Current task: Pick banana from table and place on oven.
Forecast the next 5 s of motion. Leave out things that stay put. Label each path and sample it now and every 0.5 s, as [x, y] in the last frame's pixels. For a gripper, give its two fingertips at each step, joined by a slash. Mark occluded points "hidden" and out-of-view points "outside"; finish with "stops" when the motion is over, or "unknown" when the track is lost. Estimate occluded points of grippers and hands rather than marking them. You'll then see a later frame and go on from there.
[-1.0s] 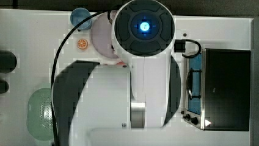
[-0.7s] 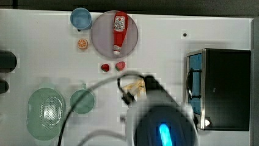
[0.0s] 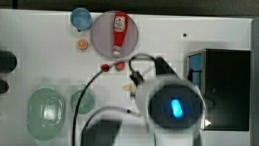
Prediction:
peeled yellow banana: [136, 88] hidden [136, 88] [136, 88] hidden hidden hidden [173, 67] [212, 73] [227, 80] hidden
gripper: [156, 104]/[139, 82] [148, 91]/[135, 76] [145, 90]/[133, 77] [144, 94]/[134, 82] [136, 92]/[131, 87] [140, 88]/[136, 82] [145, 76]/[140, 69] [168, 75]/[161, 66] [210, 87]/[204, 79] [223, 94]/[217, 88] [230, 96]/[217, 81]

